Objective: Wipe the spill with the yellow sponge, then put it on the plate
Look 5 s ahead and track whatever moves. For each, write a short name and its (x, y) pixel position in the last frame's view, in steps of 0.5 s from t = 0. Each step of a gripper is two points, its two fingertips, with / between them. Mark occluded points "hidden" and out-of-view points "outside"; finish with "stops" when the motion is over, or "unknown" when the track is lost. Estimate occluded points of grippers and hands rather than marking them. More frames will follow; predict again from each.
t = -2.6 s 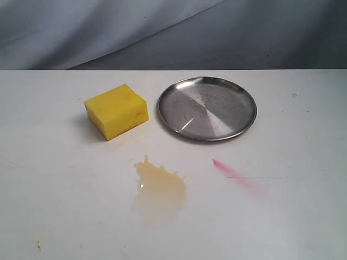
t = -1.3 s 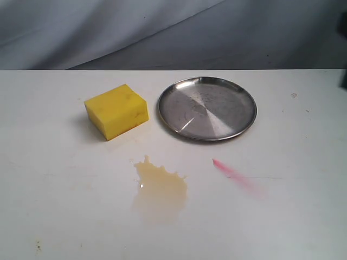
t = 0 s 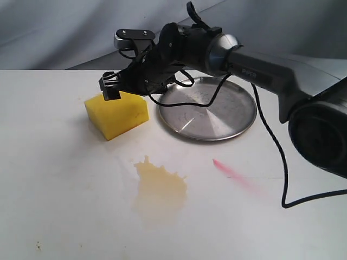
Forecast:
yellow sponge: (117, 112) (115, 112) (114, 113) (113, 113) (149, 145) (167, 174) (171, 190) (163, 191) (136, 174) (134, 179) (189, 207)
robot's right gripper: (107, 94)/(142, 92) (119, 102)/(151, 101) (119, 108)/(142, 108) (128, 110)/(130, 110) (159, 125)/(162, 124) (188, 172)/(191, 170) (188, 191)/(191, 189) (175, 193)/(177, 191) (142, 171)/(144, 169) (139, 167)/(141, 165) (204, 218)/(205, 215)

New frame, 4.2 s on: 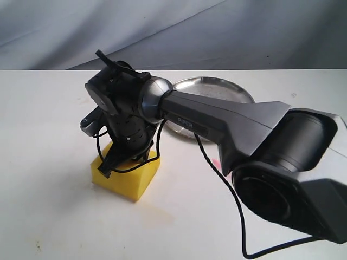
yellow sponge: (126, 168) (139, 186) (222, 221) (185, 193) (125, 184) (138, 191) (203, 199) (160, 186) (129, 194) (153, 195) (176, 196)
robot's right gripper: (137, 165)/(139, 164) (155, 185)/(156, 183) (243, 216)/(244, 214) (198, 191)/(200, 189) (123, 160)/(125, 159) (114, 198)/(116, 196) (289, 205)/(290, 203) (142, 175)/(143, 174) (167, 193)/(168, 191) (218, 184)/(219, 182) (195, 193)/(196, 192)

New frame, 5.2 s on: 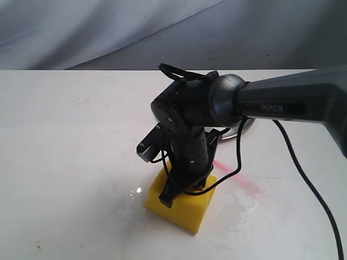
yellow sponge: (181, 197) (171, 149) (189, 49) (198, 74) (208, 99) (210, 103) stops
robot's right gripper: (195, 196)/(196, 194) (171, 134)/(173, 133) (225, 48)/(227, 47) (227, 82)/(229, 82) (212, 91)/(232, 91) (238, 53)/(268, 50) (324, 45)/(340, 50) outside outside outside outside

